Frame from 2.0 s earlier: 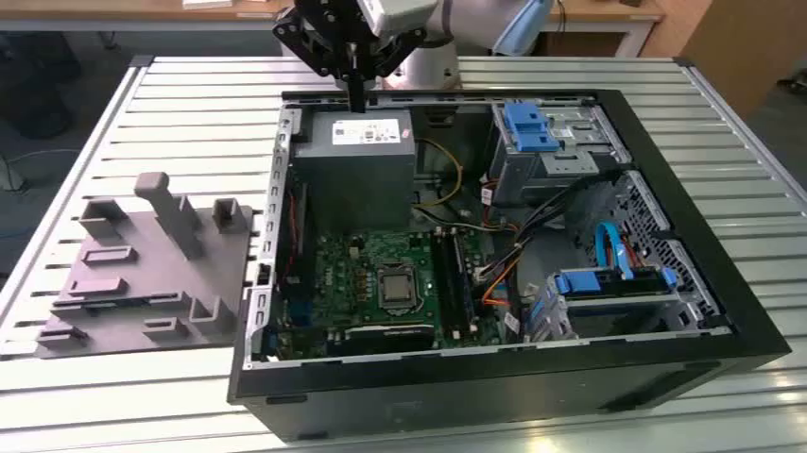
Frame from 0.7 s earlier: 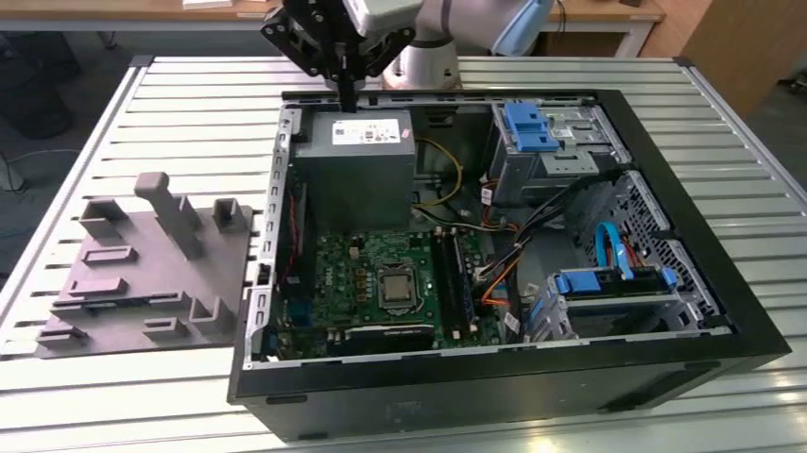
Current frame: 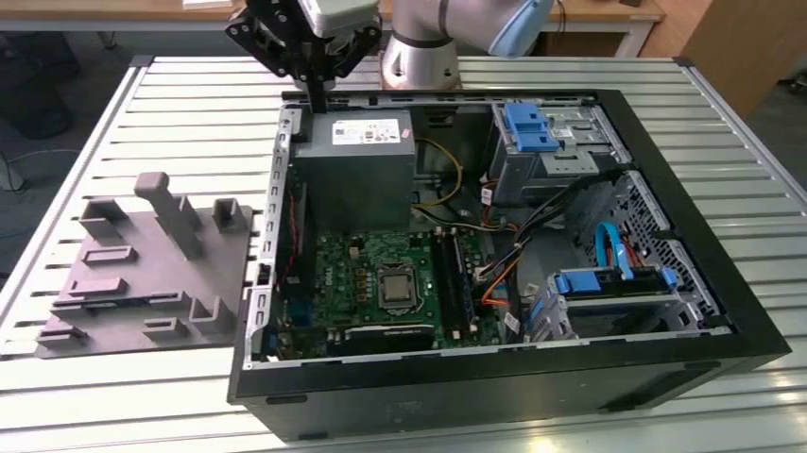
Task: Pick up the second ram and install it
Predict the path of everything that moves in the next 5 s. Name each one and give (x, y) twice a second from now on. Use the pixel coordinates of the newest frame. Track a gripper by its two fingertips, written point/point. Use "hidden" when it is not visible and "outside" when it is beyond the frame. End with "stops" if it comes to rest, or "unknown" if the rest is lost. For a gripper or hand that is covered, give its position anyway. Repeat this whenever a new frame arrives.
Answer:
gripper: (321, 112)/(321, 112) (308, 113)/(308, 113) (292, 114)/(292, 114) (269, 116)/(269, 116) (248, 123)/(248, 123) (225, 130)/(225, 130) (202, 137)/(202, 137) (180, 146)/(180, 146) (159, 154)/(159, 154) (138, 161)/(138, 161) (116, 168)/(116, 168)

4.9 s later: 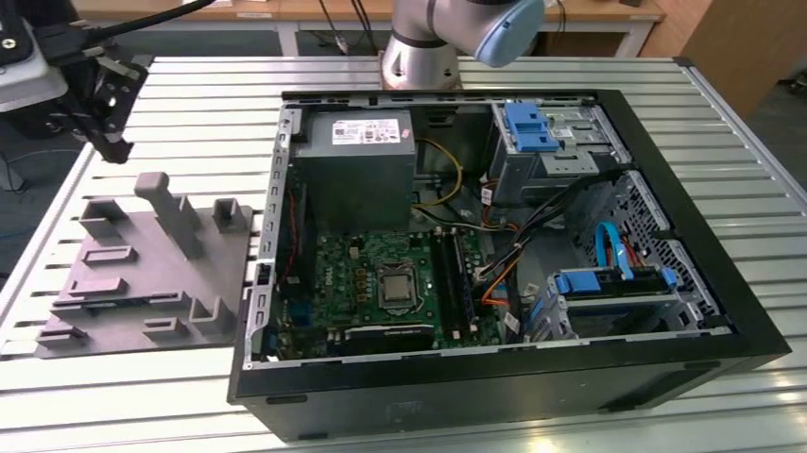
gripper: (121, 166)/(120, 166) (98, 173)/(98, 173) (74, 181)/(74, 181) (53, 189)/(52, 189) (34, 198)/(34, 198) (18, 207)/(18, 207) (13, 223)/(13, 223) (27, 237)/(26, 237) (52, 244)/(52, 244) (77, 250)/(76, 250) (90, 255)/(89, 255)

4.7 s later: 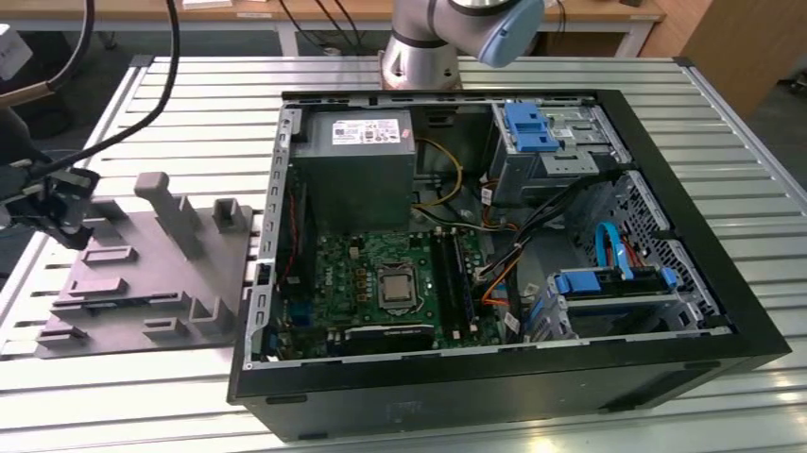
gripper: (84, 252)/(84, 252) (87, 256)/(87, 256) (83, 260)/(82, 260) (87, 265)/(87, 265) (92, 270)/(92, 270) (97, 274)/(97, 274) (102, 278)/(102, 278) (107, 283)/(107, 283) (112, 287)/(112, 287) (116, 291)/(116, 291) (119, 294)/(118, 294)

